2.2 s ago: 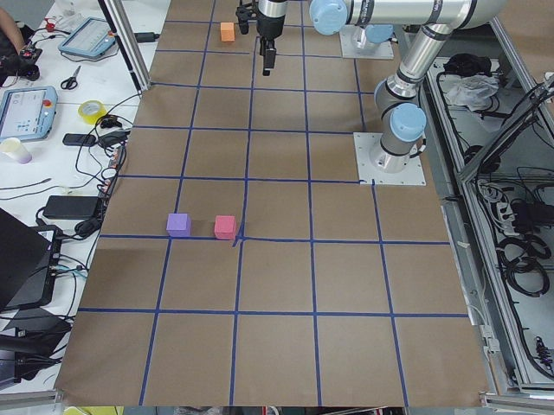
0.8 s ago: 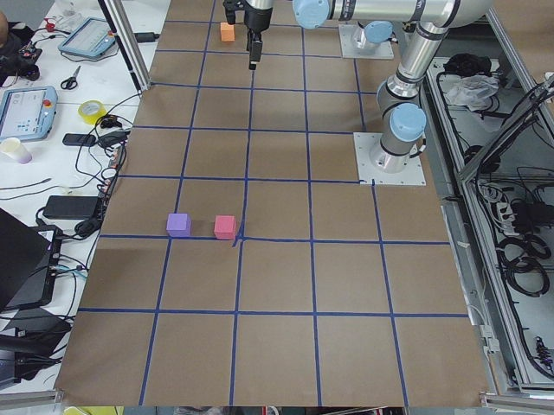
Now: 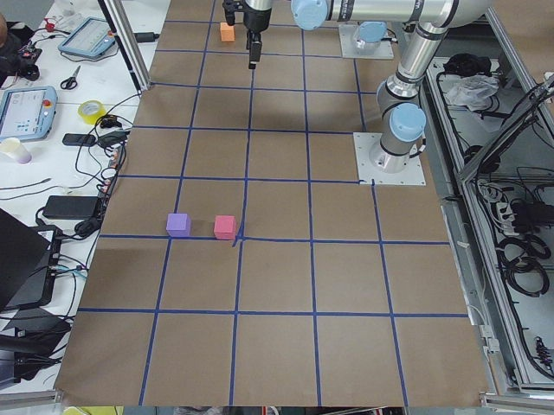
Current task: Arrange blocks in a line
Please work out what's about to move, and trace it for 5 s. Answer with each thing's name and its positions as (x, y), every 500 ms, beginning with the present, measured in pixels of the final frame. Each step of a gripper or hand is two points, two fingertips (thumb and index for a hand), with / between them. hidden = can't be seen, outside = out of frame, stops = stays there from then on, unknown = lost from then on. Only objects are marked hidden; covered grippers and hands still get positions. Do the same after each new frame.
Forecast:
orange block: (227, 32) (227, 32) (227, 32) (227, 32) (227, 32) (226, 32) (226, 33) (233, 52) (241, 73) (244, 87) (241, 90)
robot's right gripper: outside (213, 22)/(214, 11) (213, 24)/(215, 14) (218, 31)/(219, 21) (224, 33)/(224, 23) (230, 39)/(231, 29) (230, 40)/(231, 33) (232, 52)/(233, 45) (246, 83)/(249, 75) (245, 98)/(248, 90) (243, 98)/(246, 90)

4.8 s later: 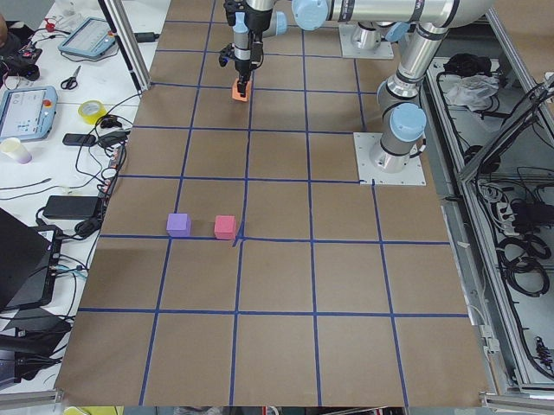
robot's left gripper: (252, 70)/(250, 52) (252, 70)/(250, 52) (252, 70)/(250, 52) (252, 70)/(250, 52) (252, 70)/(250, 52) (253, 70)/(250, 53) (246, 80)/(244, 62) (231, 94)/(230, 77) (226, 93)/(228, 78) (229, 89)/(231, 76) (230, 94)/(233, 82)
robot's right gripper: (244, 98)/(247, 90) (242, 98)/(245, 90) (239, 98)/(242, 90) (240, 100)/(243, 92) (237, 100)/(242, 87) (231, 69)/(235, 58) (239, 3)/outside outside outside stops

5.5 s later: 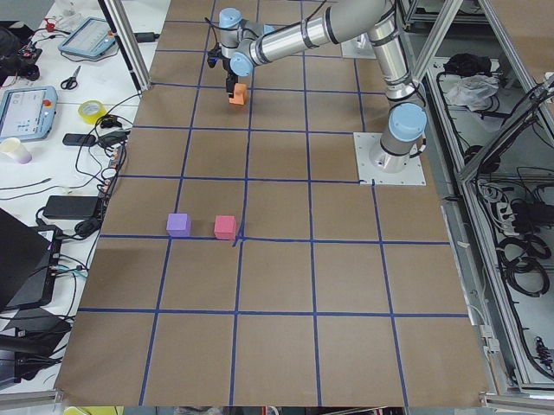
orange block: (237, 94) (236, 94) (235, 93) (235, 93) (222, 117) (210, 142) (199, 166) (195, 185) (192, 203) (194, 212) (200, 218)
robot's left gripper: (232, 98)/(235, 85) (233, 101)/(236, 88) (234, 101)/(237, 91) (232, 97)/(234, 90) (218, 110)/(219, 102) (206, 138)/(206, 128) (196, 174)/(196, 163) (189, 200)/(191, 188) (184, 213)/(186, 199) (191, 221)/(193, 208) (196, 225)/(197, 211)

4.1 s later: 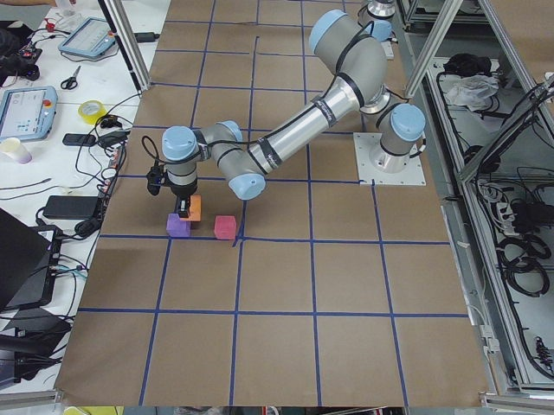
orange block: (190, 208) (196, 214) (201, 219) (202, 222) stops
person's hand: outside outside outside outside (30, 6)/(37, 3) outside outside (53, 13)/(60, 13) outside outside outside
robot's left gripper: (186, 215)/(187, 202) (193, 223)/(194, 209) (196, 226)/(197, 212) (198, 228)/(199, 215) (200, 232)/(201, 218) (200, 235)/(201, 221) (198, 235)/(200, 222) (198, 235)/(200, 222) (200, 234)/(202, 220) (198, 237)/(202, 216) (196, 229)/(200, 205)

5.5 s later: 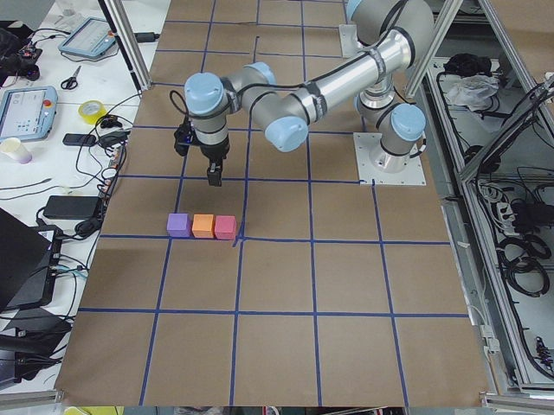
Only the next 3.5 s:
robot's left gripper: (218, 185)/(222, 160) (237, 131)/(240, 109) (232, 78)/(234, 60) (237, 67)/(239, 52) (245, 65)/(246, 49) (250, 64)/(250, 48) stops

